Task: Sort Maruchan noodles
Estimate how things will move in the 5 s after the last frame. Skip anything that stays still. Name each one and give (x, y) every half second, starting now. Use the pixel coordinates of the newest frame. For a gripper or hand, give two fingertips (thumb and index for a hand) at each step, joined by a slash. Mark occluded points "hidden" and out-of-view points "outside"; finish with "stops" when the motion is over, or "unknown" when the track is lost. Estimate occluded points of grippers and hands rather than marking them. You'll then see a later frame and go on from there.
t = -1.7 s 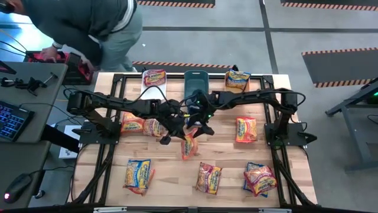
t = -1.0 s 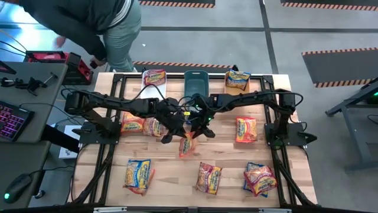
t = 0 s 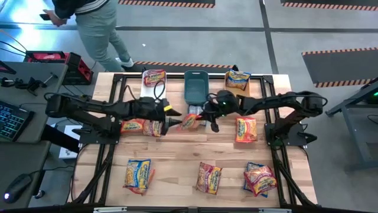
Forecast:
orange noodle packet: (190, 122) (190, 117) (190, 116) (190, 115) (189, 105) (190, 92) (193, 81) (192, 77) stops
bystander's right hand: (44, 11)/(51, 21) (34, 20)/(38, 32) outside outside outside outside outside outside outside outside outside
robot's left gripper: (182, 116)/(182, 122) (185, 112)/(188, 121) (184, 111)/(186, 121) (186, 112)/(187, 118) (183, 109)/(183, 110) (186, 82)/(185, 84) (194, 73)/(194, 75) (189, 76)/(189, 78) (188, 76)/(188, 77) (189, 76)/(189, 78) (189, 71)/(189, 77)
robot's right gripper: (196, 118)/(196, 118) (195, 117)/(195, 117) (195, 116)/(195, 116) (194, 115)/(194, 115) (194, 111)/(195, 108) (209, 99)/(209, 98) (213, 98)/(213, 97) (212, 98)/(212, 98) stops

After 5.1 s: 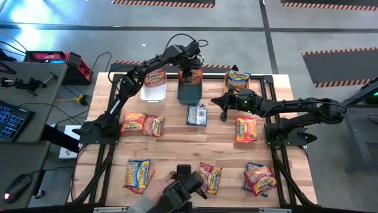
operator's hand: (172, 182)/(172, 175) (176, 182)/(174, 174) (175, 179)/(170, 172) (177, 187)/(175, 180) (179, 194)/(180, 187) (179, 199)/(180, 193) outside outside outside outside outside
robot's left gripper: (189, 69)/(189, 74) (190, 68)/(190, 74) (187, 62)/(187, 69) (192, 63)/(192, 65) (200, 66)/(200, 66) (203, 66)/(203, 66) (190, 80)/(190, 80) (188, 99)/(188, 99) (173, 117)/(173, 117) (164, 130)/(164, 130) (160, 132)/(162, 137)

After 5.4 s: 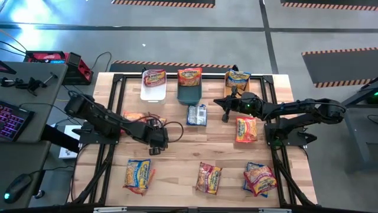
pink noodle packet: (154, 124) (154, 124) (154, 124) (153, 125) (152, 124) (162, 117) (171, 109) (177, 105) (181, 103) (184, 101) (185, 103)
robot's left gripper: (159, 134)/(159, 140) (161, 134)/(161, 134) (166, 133)/(166, 134) (167, 119)/(170, 124) (164, 115)/(167, 121) (163, 120)/(164, 123) (173, 113)/(174, 113) (188, 95)/(188, 95) (190, 95)/(190, 95) (191, 95)/(191, 95) (181, 97)/(182, 100)
robot's right gripper: (213, 100)/(213, 100) (213, 101)/(213, 101) (213, 101)/(213, 101) (213, 102)/(213, 102) (213, 102)/(213, 102) (213, 102)/(213, 102) (212, 102)/(212, 102) (198, 110)/(201, 104) (188, 106)/(193, 98) (189, 104)/(191, 101) (192, 109)/(193, 107)

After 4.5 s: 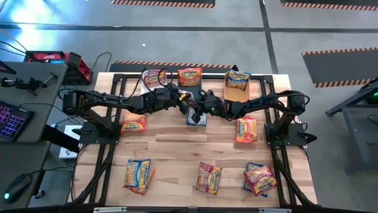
pink noodle packet: (184, 101) (185, 103) (185, 105) (185, 106) (185, 106) (185, 107) (185, 107) (178, 101) (168, 91) (157, 82) (155, 85)
robot's left gripper: (191, 95)/(191, 95) (181, 97)/(182, 100) (178, 105)/(179, 113) (180, 106)/(180, 115) (183, 104)/(183, 113) (183, 109)/(182, 118) (181, 114)/(181, 115) (177, 105)/(177, 105) (169, 91)/(169, 91) (159, 76)/(159, 76) (152, 73)/(153, 74)
robot's right gripper: (189, 104)/(191, 101) (192, 109)/(193, 107) (193, 112)/(194, 110) (187, 115)/(187, 112) (186, 116)/(186, 113) (186, 117)/(186, 114) (186, 117)/(186, 113) (192, 109)/(193, 104) (202, 103)/(202, 103) (206, 102)/(206, 102) (205, 105)/(205, 105)

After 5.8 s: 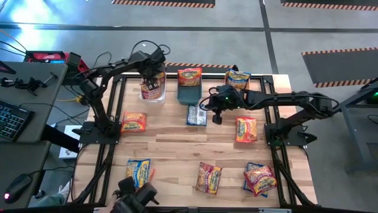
operator's hand: (117, 202)/(115, 195) (118, 203)/(116, 196) (116, 205)/(114, 199) (117, 208)/(115, 201) (116, 211)/(113, 205) (118, 209)/(115, 201) (121, 210)/(117, 203) (119, 211)/(115, 204) (118, 211)/(112, 204) (117, 209)/(112, 203) (119, 209)/(116, 203)
robot's left gripper: (146, 75)/(149, 81) (145, 77)/(147, 84) (145, 80)/(147, 86) (145, 81)/(145, 81) (145, 81)/(146, 84) (143, 82)/(145, 88) (144, 86)/(144, 88) (143, 85)/(143, 86) (140, 83)/(142, 89) (138, 87)/(139, 91) (144, 82)/(144, 82)

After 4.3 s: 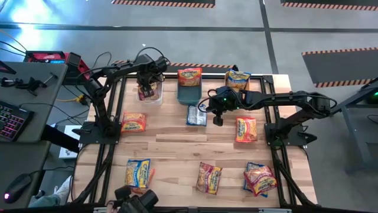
pink noodle packet: (148, 91) (147, 90) (148, 85) (149, 83) (150, 84) (150, 86) (150, 88) stops
operator's hand: (116, 209)/(111, 203) (118, 209)/(114, 203) (118, 211)/(115, 205) outside outside outside outside (118, 204)/(118, 196) (119, 206)/(119, 199) (121, 209)/(119, 203) (119, 206)/(117, 198)
robot's left gripper: (140, 84)/(141, 89) (140, 86)/(141, 86) (146, 78)/(146, 78) (149, 78)/(149, 78) (143, 74)/(143, 74) (142, 75)/(145, 79) (150, 79)/(153, 84) (148, 78)/(150, 85) (148, 85)/(149, 88) (150, 77)/(150, 77) (149, 80)/(151, 85)

